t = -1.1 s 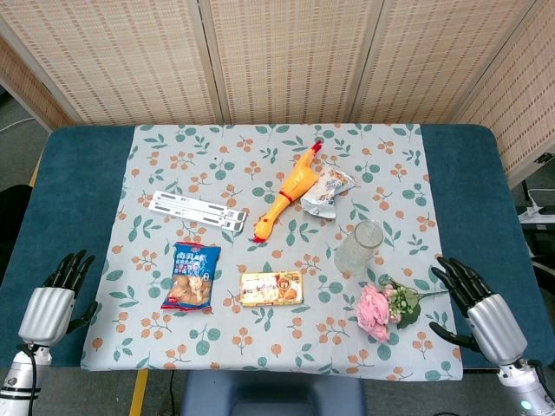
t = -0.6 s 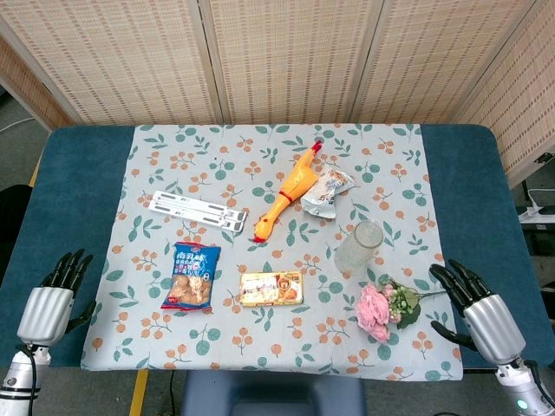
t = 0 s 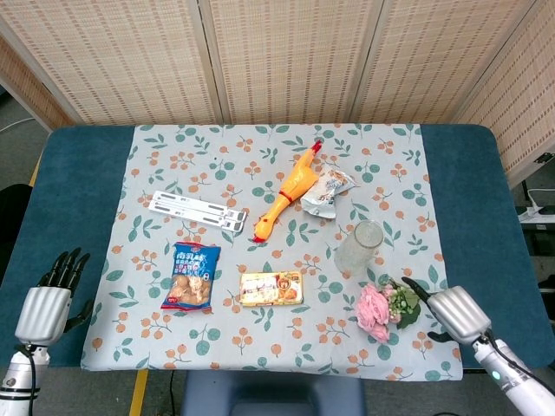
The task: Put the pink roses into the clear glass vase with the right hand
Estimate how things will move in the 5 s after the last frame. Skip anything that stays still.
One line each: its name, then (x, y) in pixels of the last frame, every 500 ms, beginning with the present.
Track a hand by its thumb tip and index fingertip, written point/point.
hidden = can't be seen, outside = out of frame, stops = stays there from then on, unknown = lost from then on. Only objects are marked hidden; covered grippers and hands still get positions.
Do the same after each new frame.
pink rose bouquet: (388, 309) (384, 309) (386, 315) (374, 315) (379, 284) (390, 234) (391, 210) (389, 210) (393, 217) (401, 230) (401, 225)
right robot hand: (428, 334)/(403, 278) (396, 332)/(375, 287) (396, 326)/(384, 297) (392, 327)/(381, 299) (399, 303)/(390, 273) (408, 260)/(400, 233) (403, 242)/(398, 214) (400, 239)/(396, 213) (405, 247)/(400, 220) (413, 257)/(407, 231) (411, 252)/(406, 228)

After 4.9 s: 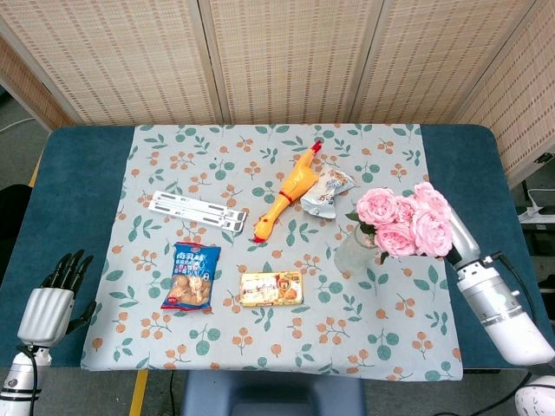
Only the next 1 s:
right robot hand: (411, 252)/(407, 228) (409, 251)/(403, 228) (405, 258)/(400, 237)

